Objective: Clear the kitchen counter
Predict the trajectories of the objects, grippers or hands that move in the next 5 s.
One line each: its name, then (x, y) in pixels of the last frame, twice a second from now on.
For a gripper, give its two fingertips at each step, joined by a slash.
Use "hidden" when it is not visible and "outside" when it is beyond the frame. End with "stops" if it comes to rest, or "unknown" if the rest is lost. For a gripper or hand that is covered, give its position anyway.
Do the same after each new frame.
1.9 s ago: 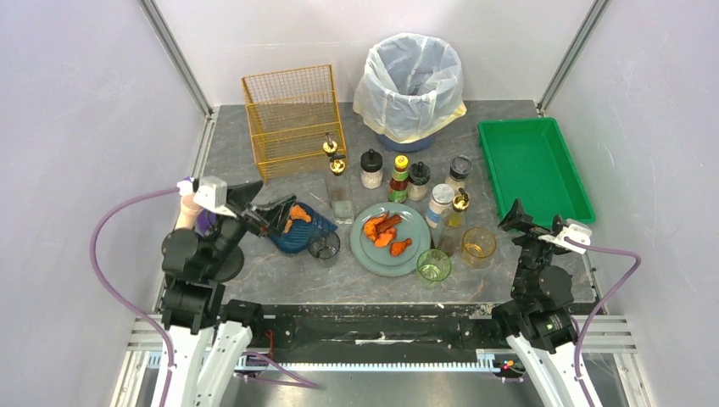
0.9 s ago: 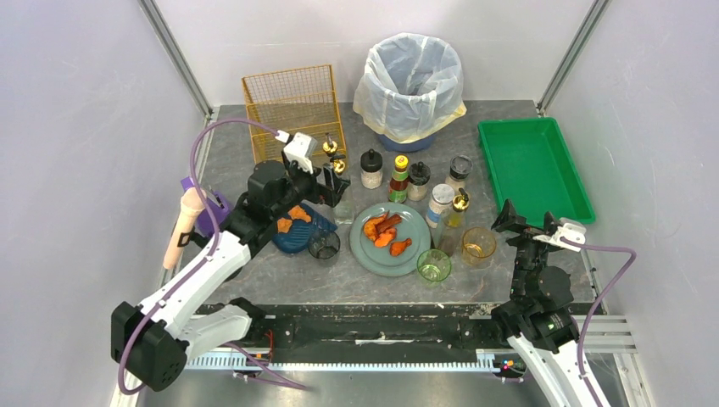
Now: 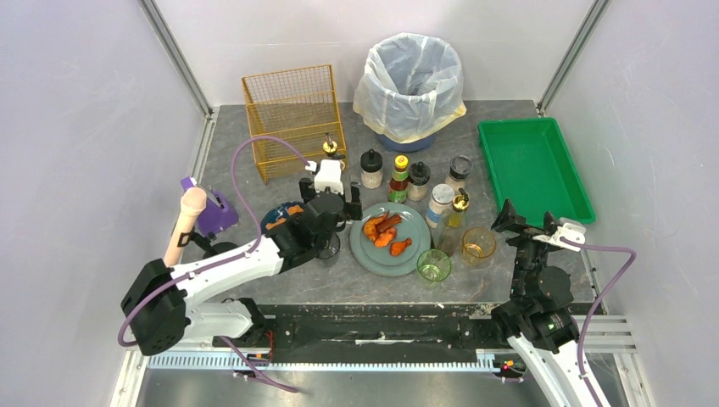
clear glass bottle with gold spout: (340, 197) (340, 197) (337, 198) (323, 194) (298, 180) (275, 137) (264, 94) (255, 72) (251, 66) (255, 73) (260, 92)
robot's left gripper: (325, 190)/(357, 193) (326, 188)/(354, 187) (328, 190)/(348, 189) (313, 187)/(335, 187) (282, 164)/(306, 163) (252, 121)/(277, 117) (247, 67)/(270, 63) (238, 52)/(260, 49) (238, 46)/(258, 42) (242, 55)/(262, 52) (249, 78)/(268, 76)

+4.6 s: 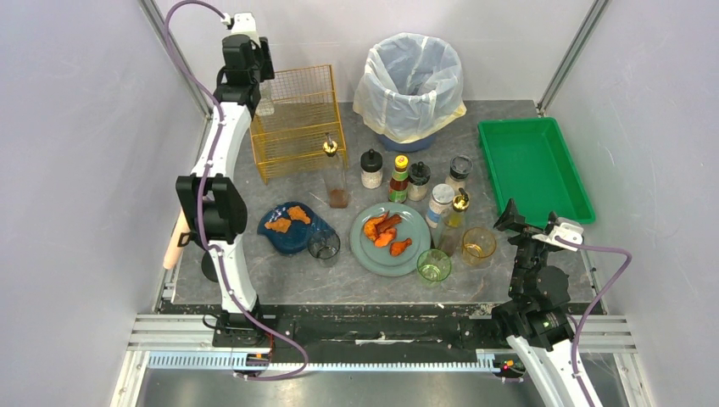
clear glass bottle with gold spout: (257, 82) (261, 97) (263, 102) stops
robot's left gripper: (245, 63)/(265, 61) (249, 81)/(268, 78) (249, 88)/(267, 85) (249, 88)/(271, 84) (245, 80)/(273, 75) (245, 81)/(275, 76) (284, 145)/(314, 145) (313, 180)/(346, 182) (318, 179)/(350, 176) (318, 173)/(348, 168) (324, 168)/(344, 166)

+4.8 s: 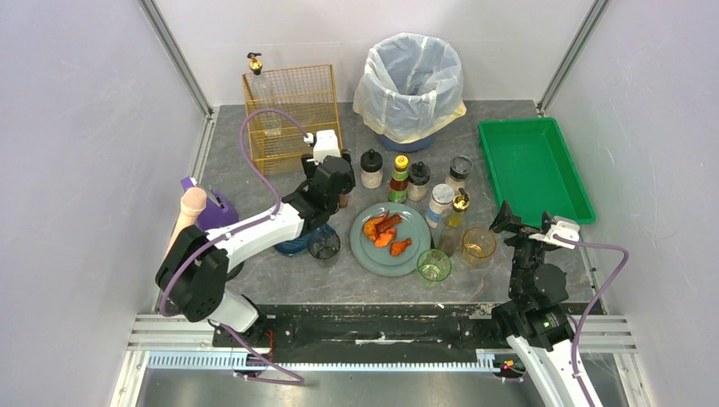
gold-spout bottle of brown liquid: (336, 180) (333, 156) (322, 126) (289, 80) (281, 64) (281, 64) (283, 79) (285, 93) (286, 100) stops
robot's left gripper: (322, 168)/(345, 166) (325, 165)/(346, 165) (308, 112)/(331, 111) (268, 62)/(292, 57) (263, 43)/(285, 38) (266, 53)/(287, 48) (272, 73)/(291, 70) (275, 85)/(293, 81) (276, 90)/(297, 86) (278, 93)/(303, 87) (305, 121)/(333, 118)

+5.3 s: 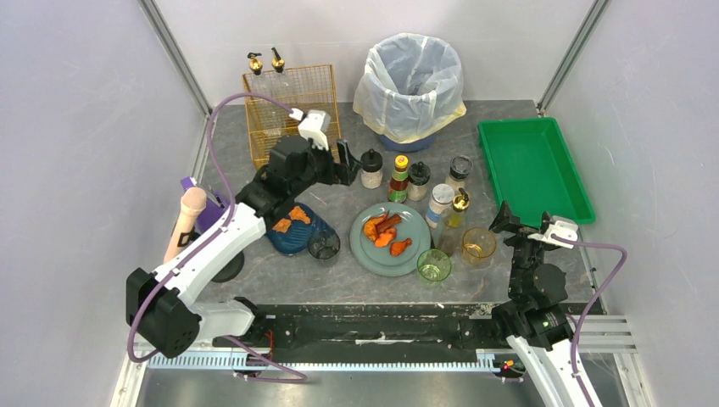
gold-spout bottle of dark liquid: (452, 228) (452, 228) (452, 228) (452, 228) (451, 228) (449, 228) (437, 216) (394, 173) (345, 113) (326, 87) (307, 61)
robot's left gripper: (336, 159)/(361, 164) (393, 200)/(411, 221) (424, 206)/(435, 233) (448, 203)/(455, 231) (457, 208)/(462, 231) (455, 212)/(458, 231) (443, 197)/(448, 219) (403, 162)/(418, 182) (331, 87)/(356, 96) (295, 56)/(319, 59) (291, 36)/(314, 35)

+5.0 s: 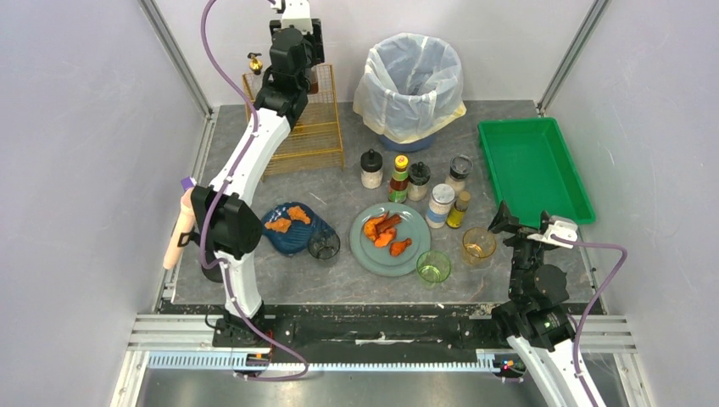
gold-spout bottle of dark liquid: (306, 58) (307, 61) (308, 80) (308, 91) stops
robot's left gripper: (291, 36)/(313, 35) (293, 39)/(314, 37) (297, 60)/(317, 59) (299, 78)/(317, 76) (297, 80)/(322, 77) (294, 79)/(322, 76) (311, 128)/(340, 128) (368, 163)/(396, 171) (391, 164)/(413, 171) (396, 166)/(410, 171) (396, 169)/(407, 173)

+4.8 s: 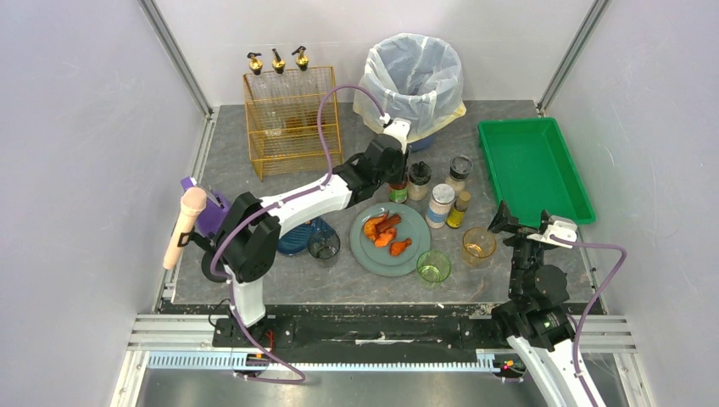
red sauce bottle with yellow cap: (399, 181) (383, 176) (319, 145) (276, 113) (265, 105) (269, 119) (271, 127) stops
robot's left gripper: (396, 165)/(407, 169) (385, 163)/(396, 168) (313, 127)/(325, 129) (258, 89)/(271, 87) (251, 91)/(262, 89) (258, 109)/(269, 108) (256, 112)/(276, 108) (253, 93)/(284, 84) (301, 110)/(333, 108) (370, 149)/(398, 159) (418, 187)/(442, 204)

